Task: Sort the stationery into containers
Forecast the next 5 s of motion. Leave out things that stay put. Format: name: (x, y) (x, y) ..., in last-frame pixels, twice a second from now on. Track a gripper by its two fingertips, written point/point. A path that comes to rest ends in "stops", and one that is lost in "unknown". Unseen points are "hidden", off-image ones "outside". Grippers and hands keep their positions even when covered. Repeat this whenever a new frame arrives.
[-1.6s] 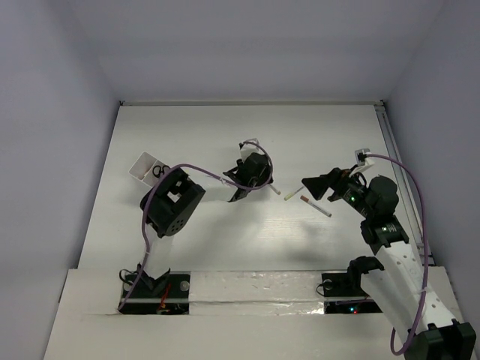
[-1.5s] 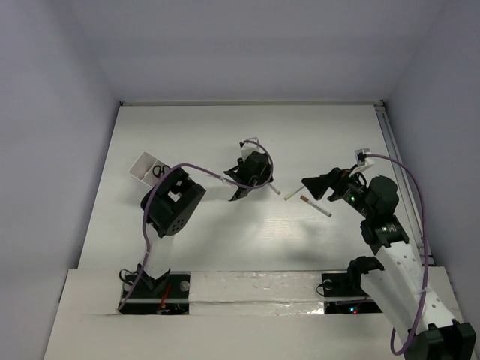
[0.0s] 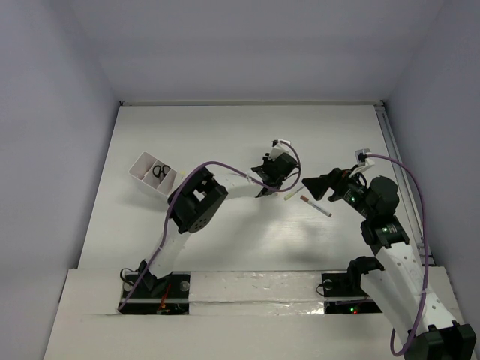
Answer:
peach-capped white marker: (270, 182) (236, 167) (209, 156) hidden hidden hidden hidden hidden hidden hidden (172, 182)
robot's left gripper: (268, 172)/(273, 173) (253, 171)/(256, 172) (190, 148)/(193, 148) (165, 156)/(168, 155) (171, 155)/(174, 155) (170, 162)/(173, 161) (167, 162)/(172, 162) (159, 158)/(172, 156) (229, 132)/(243, 135) (290, 167)/(299, 174) (304, 177)/(311, 185)
robot's right gripper: (303, 179)/(319, 176) (303, 179)/(319, 176) (304, 179)/(320, 175) (304, 178)/(320, 175) (304, 178)/(320, 175) (304, 178)/(321, 174) (304, 178)/(321, 175) (304, 178)/(320, 175) (306, 177)/(322, 174) (312, 174)/(330, 174) (316, 173)/(335, 175)

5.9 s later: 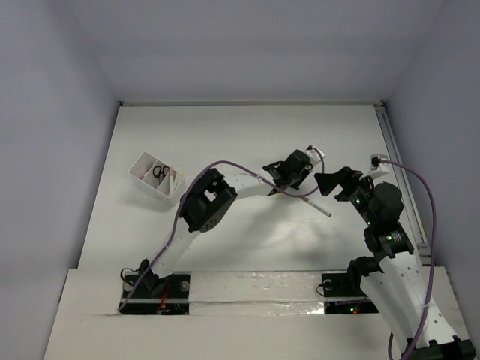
yellow-capped white highlighter: (292, 187) hidden hidden hidden hidden hidden (218, 234) (217, 235) stops
robot's left gripper: (297, 176)/(299, 178) (217, 136)/(221, 136) (176, 160)/(179, 160) (169, 160)/(173, 160) (169, 158)/(172, 158) (165, 155)/(172, 155) (197, 160)/(209, 160) (165, 150)/(194, 152) (138, 173)/(166, 172) (129, 175)/(159, 172) (130, 175)/(160, 172)
robot's right gripper: (316, 173)/(335, 175) (317, 173)/(336, 175) (318, 173)/(337, 174) (318, 173)/(337, 174) (318, 173)/(337, 175) (318, 173)/(337, 175) (301, 181)/(316, 178) (239, 214)/(249, 205) (206, 223)/(216, 209) (205, 230)/(213, 216) (205, 224)/(215, 209)

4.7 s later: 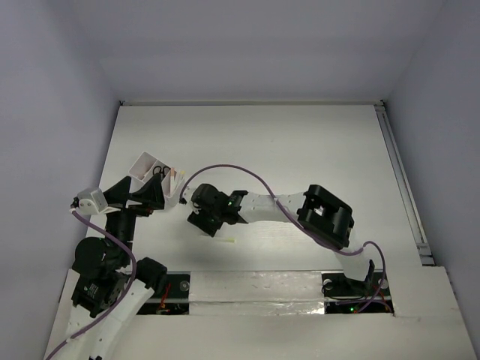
yellow-capped white highlighter: (217, 238) (217, 238) (216, 235) (212, 219) (205, 196) (182, 173) (168, 173) (169, 177) (170, 182) stops
robot's right gripper: (206, 228)/(214, 216) (198, 229)/(206, 213) (205, 231)/(206, 228) (206, 223)/(208, 220) (195, 182)/(197, 180) (170, 156)/(173, 155) (164, 154)/(166, 153) (164, 161)/(166, 160) (166, 175)/(176, 169) (210, 164)/(219, 161) (309, 167)/(325, 169)

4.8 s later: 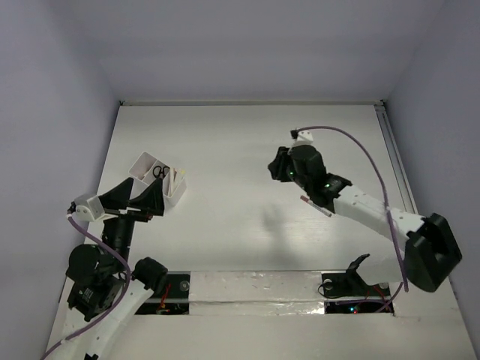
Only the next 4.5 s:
brown-capped white marker: (316, 206) (316, 206) (316, 206) (314, 205) (252, 186) (182, 174) (168, 176) (171, 181) stops
robot's left gripper: (132, 176)/(161, 177) (134, 177)/(162, 180) (135, 178)/(163, 182) (135, 178)/(162, 182) (137, 177)/(165, 180) (139, 175)/(168, 177) (140, 174)/(169, 176) (141, 174)/(170, 175) (140, 173)/(170, 173) (142, 171)/(173, 171)
robot's right gripper: (272, 164)/(280, 164) (312, 195)/(329, 193) (307, 205)/(323, 200) (311, 199)/(312, 199) (262, 182)/(263, 181) (173, 166)/(174, 165) (165, 159)/(167, 158) (166, 182)/(170, 178) (161, 180)/(177, 164) (224, 172)/(247, 161)

